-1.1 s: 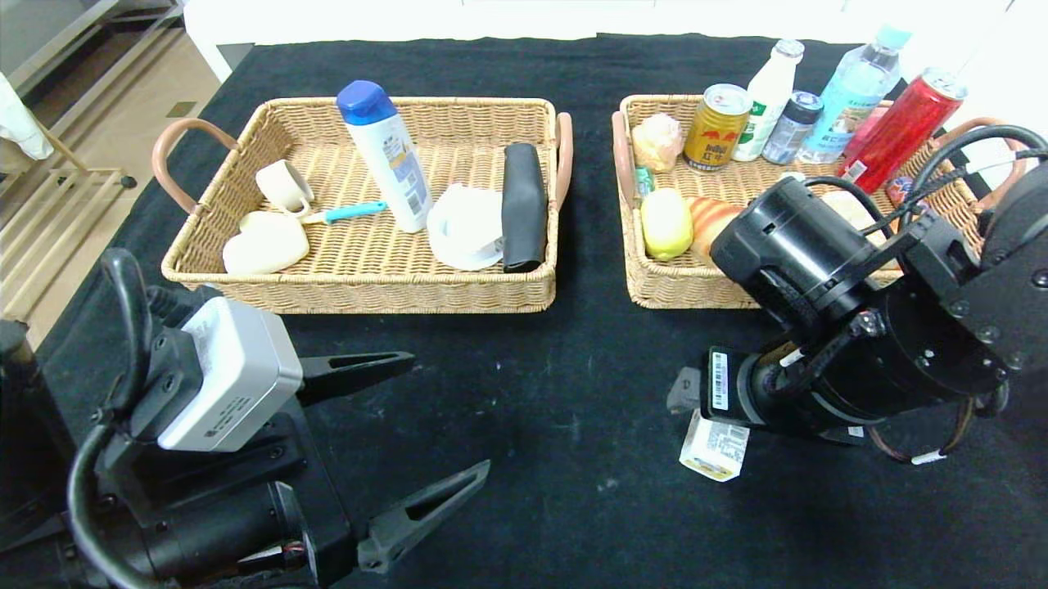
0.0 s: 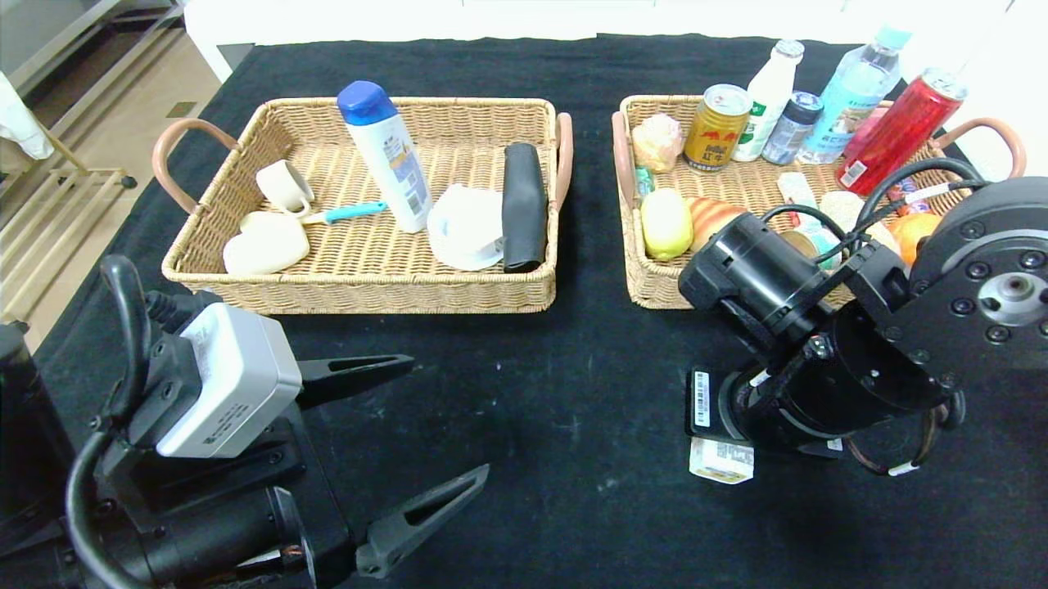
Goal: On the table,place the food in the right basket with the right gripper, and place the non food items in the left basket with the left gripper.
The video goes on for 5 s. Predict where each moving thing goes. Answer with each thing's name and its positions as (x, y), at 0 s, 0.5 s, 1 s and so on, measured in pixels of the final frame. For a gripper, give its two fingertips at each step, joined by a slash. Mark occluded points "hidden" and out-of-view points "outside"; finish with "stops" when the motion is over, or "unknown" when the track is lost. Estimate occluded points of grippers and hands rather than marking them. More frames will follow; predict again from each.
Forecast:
small white carton: (722, 438) (745, 408) (768, 378) (790, 341) (795, 217) (772, 163) (775, 166) (762, 172) stops
left gripper: (414, 360)/(488, 466) (413, 360)/(487, 470) (412, 360)/(487, 473) (410, 359)/(486, 475) (403, 352)/(480, 468) (404, 352)/(480, 469) (408, 355)/(483, 473) (408, 355)/(483, 473) (399, 346)/(477, 454) (316, 339)/(406, 433) (221, 334)/(324, 416)
right gripper: (693, 429)/(758, 438) (709, 401)/(777, 409) (726, 374)/(796, 380) (743, 339)/(815, 344) (753, 218)/(820, 222) (738, 160)/(802, 168) (744, 165)/(807, 174) (734, 165)/(813, 178) (742, 184)/(826, 194) (861, 257)/(930, 269) (997, 335)/(1046, 352)

